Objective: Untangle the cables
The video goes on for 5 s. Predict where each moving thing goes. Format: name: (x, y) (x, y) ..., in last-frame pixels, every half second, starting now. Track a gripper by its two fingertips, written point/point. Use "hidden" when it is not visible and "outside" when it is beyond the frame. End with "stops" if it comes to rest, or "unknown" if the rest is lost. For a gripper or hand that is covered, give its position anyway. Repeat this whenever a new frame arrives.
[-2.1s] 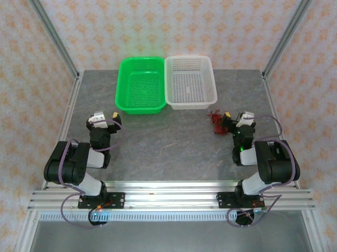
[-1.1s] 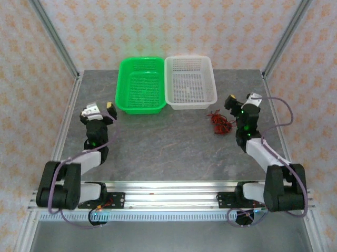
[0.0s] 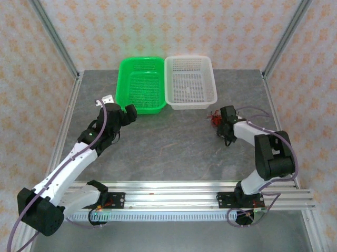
tangle of red and black cables: (220, 122) (210, 122) (186, 133) (181, 140) (182, 143) (182, 143) (178, 143) (176, 145) (177, 145) (175, 143) (173, 142)
black cable: (220, 122) (209, 121) (186, 132) (181, 139) (182, 142) (181, 142) (178, 143) (176, 145) (177, 144) (175, 142) (173, 141)
robot's left gripper: (111, 114)/(130, 107) (119, 119)/(138, 115) (148, 132)/(164, 134) (156, 143)/(173, 151) (164, 143)/(177, 152) (170, 147)/(170, 147) (168, 146)/(169, 146) (171, 153)/(171, 153) (172, 152)/(172, 152) (170, 152)/(170, 152) (169, 152)/(169, 152)
robot's right gripper: (222, 133)/(227, 135) (218, 128)/(219, 128) (195, 138)/(195, 138) (190, 143)/(190, 143) (190, 147)/(190, 146) (191, 145)/(192, 145) (192, 140)/(197, 137) (187, 134)/(202, 134) (186, 138)/(198, 142) (180, 140)/(188, 143) (177, 139)/(182, 140)

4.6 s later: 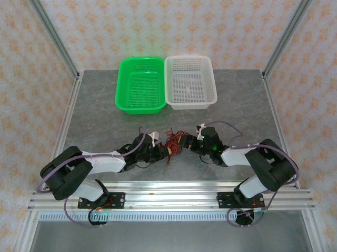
tangle of red and black cables: (174, 143) (172, 142) (177, 143) (184, 143) (186, 143) (185, 142) (181, 142) (177, 141) (173, 141) (169, 141) (165, 142)
black cable: (174, 142) (172, 141) (177, 142) (184, 142) (186, 141) (185, 140) (181, 140) (176, 139) (173, 139) (169, 139) (165, 140)
robot's left gripper: (170, 152)/(170, 152) (168, 153)/(169, 153) (159, 141)/(168, 138) (168, 144)/(181, 148) (174, 149)/(187, 157) (176, 149)/(189, 159) (176, 144)/(177, 145) (164, 145)/(164, 145) (162, 146)/(162, 146) (162, 148)/(162, 148) (161, 149)/(161, 149)
robot's right gripper: (180, 140)/(187, 143) (178, 140)/(180, 140) (186, 140)/(186, 140) (198, 141)/(198, 141) (197, 141)/(197, 141) (195, 141)/(195, 141) (194, 139)/(194, 139) (192, 144)/(192, 144) (190, 146)/(193, 147) (182, 137)/(190, 141) (171, 138)/(178, 141)

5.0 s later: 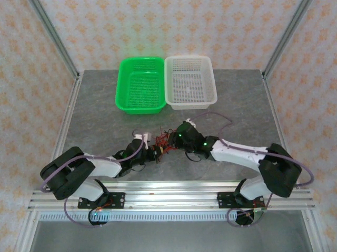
tangle of red and black cables: (165, 142) (164, 142) (163, 142) (166, 144) (169, 146) (168, 145) (163, 142) (161, 143) (159, 143) (157, 143) (163, 144)
black cable: (165, 140) (164, 140) (163, 140) (166, 142) (168, 143) (167, 142) (161, 140) (159, 140) (157, 141) (156, 141) (159, 141)
robot's left gripper: (161, 149)/(161, 149) (158, 151)/(159, 150) (144, 151)/(149, 149) (138, 137)/(146, 134) (155, 141)/(165, 140) (160, 141)/(163, 141) (143, 142)/(144, 142) (144, 141)/(144, 141) (144, 142)/(144, 142) (141, 142)/(141, 142) (131, 143)/(138, 141)
robot's right gripper: (171, 138)/(178, 140) (174, 139)/(177, 140) (174, 141)/(176, 141) (178, 144)/(181, 145) (180, 145)/(183, 146) (182, 145)/(184, 146) (188, 149)/(190, 150) (174, 138)/(187, 139) (169, 138)/(182, 138) (178, 139)/(185, 140) (191, 143)/(199, 144)

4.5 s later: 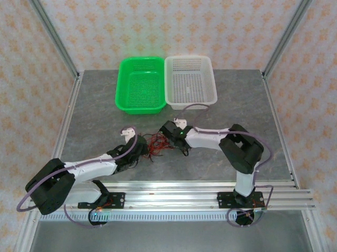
tangle of red and black cables: (157, 143) (163, 144) (168, 144) (173, 145) (173, 145) (172, 145) (174, 146) stops
black cable: (156, 141) (159, 141) (163, 141) (166, 141) (164, 142) (157, 143) (158, 143) (161, 144) stops
robot's left gripper: (141, 142)/(142, 142) (133, 143)/(138, 141) (126, 136)/(140, 131) (148, 133)/(160, 133) (150, 147)/(160, 147) (134, 147)/(145, 143) (124, 144)/(136, 139) (124, 129)/(139, 124) (127, 129)/(141, 125) (132, 130)/(147, 127) (159, 143)/(173, 143)
robot's right gripper: (176, 139)/(183, 139) (190, 143)/(198, 144) (192, 139)/(204, 140) (182, 130)/(191, 132) (181, 142)/(188, 144) (190, 143)/(193, 143) (204, 140)/(207, 141) (194, 128)/(200, 129) (174, 145)/(183, 146) (176, 147)/(184, 147) (182, 143)/(190, 143)

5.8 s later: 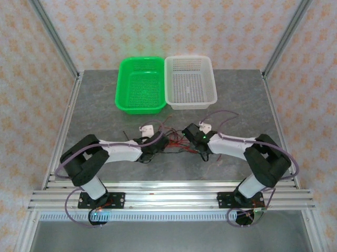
tangle of red and black cables: (175, 143) (178, 143) (180, 143) (179, 143) (177, 144) (177, 144) (179, 143) (182, 141) (184, 141) (181, 141) (175, 139)
black cable: (158, 140) (160, 141) (161, 141) (161, 141) (161, 141) (161, 141) (161, 137) (165, 127) (165, 120) (162, 113) (178, 93)
robot's left gripper: (144, 144)/(158, 141) (128, 145)/(143, 141) (125, 133)/(144, 128) (122, 127)/(141, 121) (122, 129)/(141, 124) (122, 130)/(141, 125) (124, 130)/(143, 126) (141, 133)/(159, 134) (152, 129)/(171, 134) (146, 123)/(160, 124) (138, 134)/(150, 133)
robot's right gripper: (197, 142)/(204, 144) (206, 138)/(213, 140) (210, 131)/(218, 133) (189, 125)/(197, 126) (182, 132)/(188, 132) (181, 136)/(186, 136) (182, 128)/(182, 128) (184, 111)/(184, 111) (184, 105)/(184, 105) (185, 97)/(185, 97) (196, 75)/(196, 75)

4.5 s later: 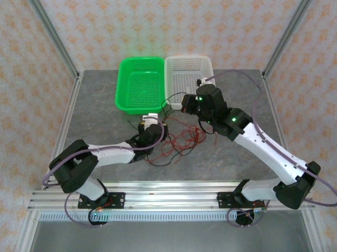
tangle of red and black cables: (181, 141) (175, 139) (170, 138) stops
black cable: (162, 113) (178, 93) (192, 75) (198, 71) (193, 68) (191, 79) (189, 84) stops
robot's left gripper: (148, 123)/(163, 124) (139, 133)/(151, 132) (140, 138)/(142, 138) (135, 132)/(147, 131) (128, 127)/(146, 125) (130, 131)/(148, 130) (126, 133)/(144, 131) (125, 132)/(144, 129) (126, 136)/(143, 132) (130, 146)/(144, 142) (128, 148)/(139, 144)
robot's right gripper: (185, 98)/(185, 98) (195, 77)/(195, 77) (212, 62)/(212, 62) (220, 56)/(220, 56) (208, 54)/(208, 54) (200, 72)/(200, 72) (197, 79)/(201, 81) (192, 79)/(206, 83) (192, 67)/(211, 72) (200, 95)/(216, 97) (198, 106)/(212, 109)

